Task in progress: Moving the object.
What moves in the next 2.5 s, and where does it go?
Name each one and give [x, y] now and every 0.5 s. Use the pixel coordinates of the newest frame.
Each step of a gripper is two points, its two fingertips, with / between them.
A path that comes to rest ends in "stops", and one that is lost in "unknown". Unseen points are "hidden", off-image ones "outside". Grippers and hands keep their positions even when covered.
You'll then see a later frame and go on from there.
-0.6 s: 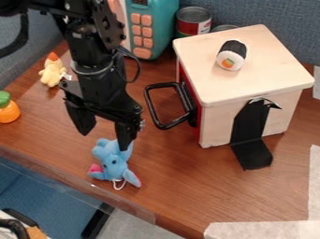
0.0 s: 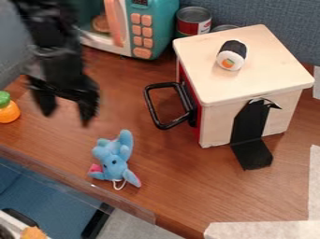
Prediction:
orange toy with green top: [6, 108] [6, 108] [6, 108] [6, 108] [16, 102] [41, 86]
black robot gripper: [47, 116]/[85, 126] [8, 93]/[22, 102] outside [0, 97]/[12, 104] [8, 95]/[22, 98] [27, 81]/[48, 82]

